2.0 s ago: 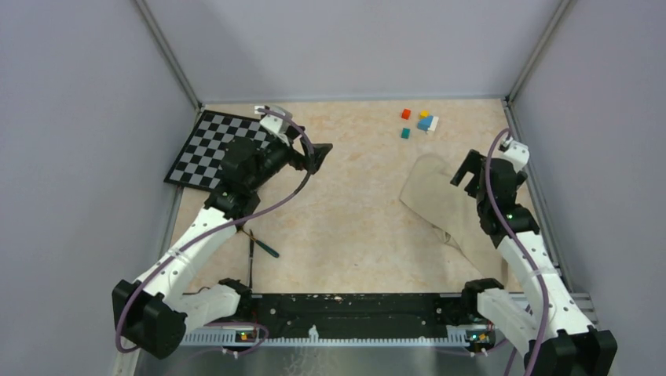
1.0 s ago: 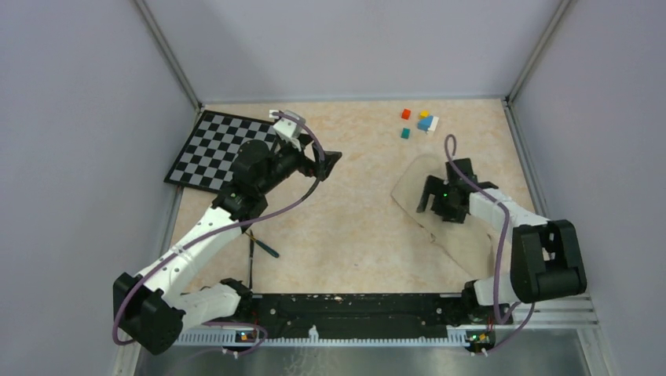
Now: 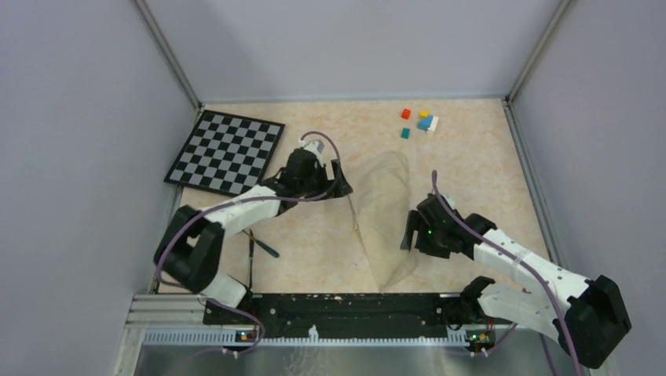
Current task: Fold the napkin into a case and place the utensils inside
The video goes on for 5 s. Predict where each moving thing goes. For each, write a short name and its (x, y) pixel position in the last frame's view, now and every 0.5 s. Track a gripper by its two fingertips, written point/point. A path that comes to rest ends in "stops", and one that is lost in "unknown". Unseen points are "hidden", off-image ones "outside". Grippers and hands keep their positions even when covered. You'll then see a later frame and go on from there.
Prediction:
beige cloth napkin: (382, 215) (382, 215) (379, 210) (366, 201) (357, 207) (360, 206) (359, 208) (360, 222) (360, 215) stops
robot's left gripper: (328, 193)/(351, 189) (345, 190)/(362, 183) (344, 182)/(344, 182) (312, 204)/(312, 204) (313, 218)/(313, 218) (307, 193)/(307, 193) (262, 170)/(262, 170) (301, 124)/(301, 124) (296, 121)/(322, 118) (309, 174)/(332, 172) (302, 170)/(325, 164)
robot's right gripper: (403, 246)/(426, 252) (401, 268)/(414, 271) (411, 256)/(411, 256) (412, 209)/(429, 213) (400, 231)/(417, 232) (402, 206)/(402, 206) (443, 199)/(443, 198) (447, 146)/(447, 146) (438, 149)/(459, 157) (398, 188)/(415, 193) (405, 201)/(422, 209)

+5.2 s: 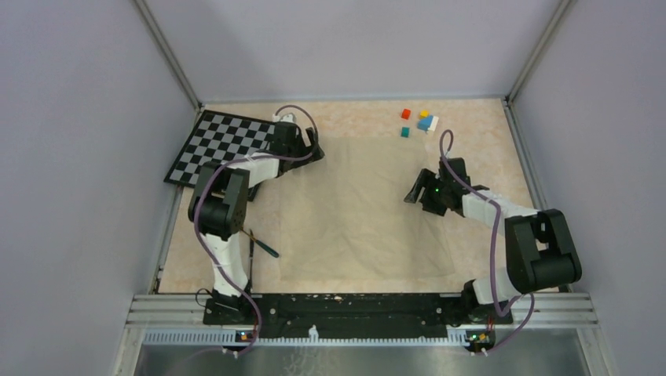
beige cloth napkin: (364, 212) (375, 207) stops
robot's left gripper: (301, 162)/(322, 154) (278, 131)/(299, 120) (330, 184)/(352, 183) (320, 211)/(344, 208) (308, 205)/(333, 202) (310, 200)/(333, 200) (312, 200)/(334, 202) (306, 218)/(329, 216) (286, 271)/(308, 260) (295, 272)/(308, 261) (295, 272)/(306, 261)
robot's right gripper: (407, 200)/(424, 208) (422, 200)/(439, 209) (418, 206)/(439, 212) (413, 207)/(433, 212) (421, 204)/(441, 212) (467, 250)/(480, 262) (457, 264)/(470, 276) (458, 265)/(458, 265) (459, 264)/(459, 264) (456, 259)/(457, 259) (456, 258)/(456, 259)

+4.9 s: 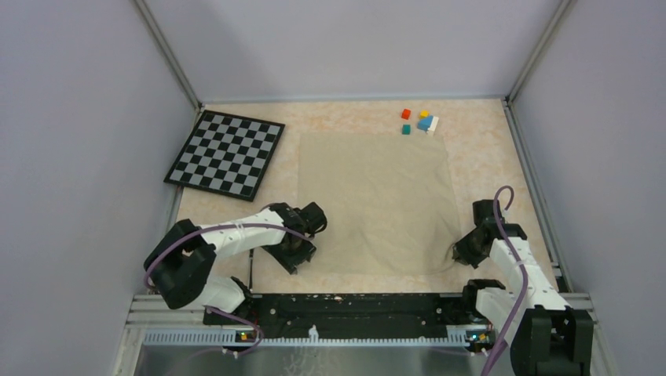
beige cloth napkin: (377, 205) (379, 208) (382, 212) (387, 218) (387, 215) (379, 203) (379, 205) (380, 210) (381, 216) (379, 219) (377, 221)
robot's left gripper: (295, 272)/(307, 260) (304, 265)/(304, 265) (297, 200)/(297, 200) (266, 136)/(266, 136) (308, 129)/(308, 129) (327, 144)/(327, 144) (316, 161)/(316, 161) (305, 221)/(305, 221) (302, 230)/(302, 230) (300, 236)/(300, 236) (299, 243)/(299, 243)
robot's right gripper: (456, 258)/(456, 259) (456, 257)/(456, 257) (469, 197)/(469, 197) (528, 170)/(528, 170) (469, 156)/(469, 156) (458, 150)/(458, 150) (452, 177)/(452, 177) (452, 241)/(452, 241) (455, 251)/(455, 252) (452, 258)/(453, 258) (450, 261)/(450, 261)

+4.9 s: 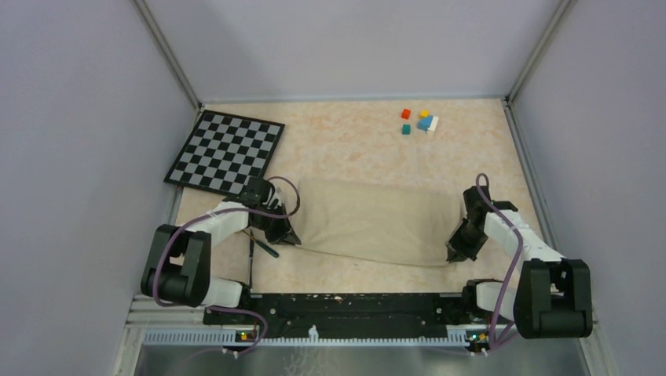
beige cloth napkin: (377, 221) (377, 222) (378, 222) (379, 222) (379, 222) (375, 223) (372, 224) (378, 218) (383, 211) stops
robot's left gripper: (299, 242)/(299, 242) (296, 244)/(300, 241) (283, 229)/(300, 221) (293, 246)/(302, 242) (296, 243)/(299, 242) (294, 238)/(294, 238) (289, 241)/(289, 241) (296, 241)/(296, 241) (305, 235)/(305, 235) stops
robot's right gripper: (450, 261)/(450, 261) (452, 256)/(455, 259) (450, 237)/(462, 247) (444, 242)/(456, 250) (444, 240)/(455, 248) (445, 240)/(456, 247) (444, 238)/(454, 245) (434, 232)/(443, 238) (443, 209)/(453, 215) (458, 243)/(468, 253) (460, 239)/(463, 242)

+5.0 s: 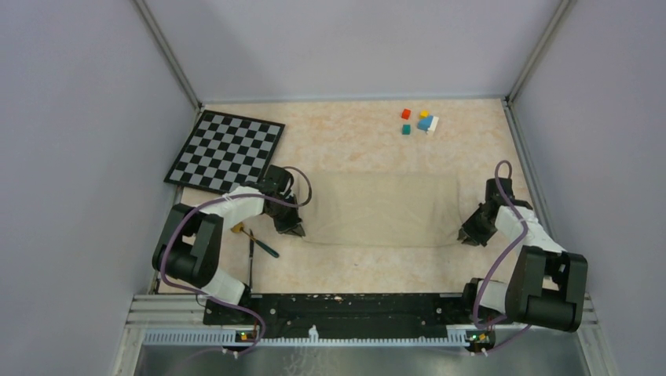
robot's left gripper: (303, 234)/(303, 234) (299, 223)/(299, 223) (295, 231)/(295, 231) (297, 226)/(297, 226) (294, 228)/(294, 228) (294, 243)/(294, 243) (294, 246)/(294, 246) (294, 246)/(294, 246) (295, 246)/(295, 246) (297, 239)/(297, 239) (298, 239)/(298, 239)
robot's right gripper: (461, 239)/(463, 242) (461, 231)/(462, 231) (457, 235)/(458, 236) (459, 221)/(459, 221) (455, 220)/(456, 220) (453, 229)/(453, 230) (450, 231)/(455, 235) (435, 203)/(445, 206) (368, 209)/(376, 210) (405, 199)/(421, 206) (445, 239)/(457, 248)

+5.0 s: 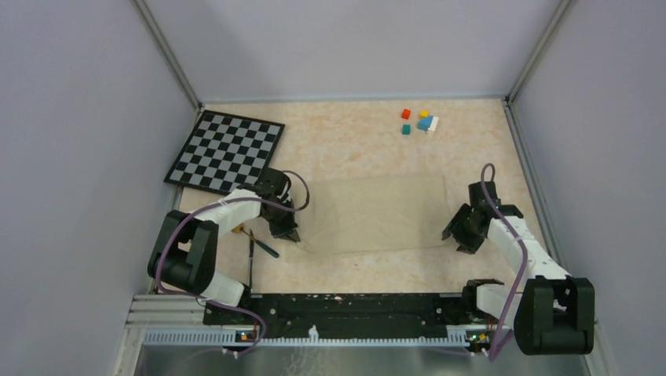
beige cloth napkin: (375, 214) (375, 213) (381, 202) (383, 188) (382, 186) (381, 190) (380, 185) (378, 177) (378, 181) (379, 187) (379, 190)
robot's left gripper: (298, 239)/(298, 239) (299, 238)/(299, 238) (312, 228)/(312, 228) (307, 200)/(307, 200) (304, 200)/(304, 200) (307, 211)/(307, 211) (312, 127)/(312, 127) (311, 116)/(311, 116) (310, 186)/(310, 186) (306, 218)/(306, 218) (306, 212)/(306, 212)
robot's right gripper: (445, 239)/(457, 248) (448, 234)/(457, 241) (455, 232)/(455, 232) (466, 196)/(466, 196) (462, 189)/(462, 190) (456, 201)/(456, 201) (460, 117)/(460, 117) (448, 105)/(448, 105) (452, 169)/(453, 169) (455, 195)/(456, 195) (460, 193)/(461, 193)

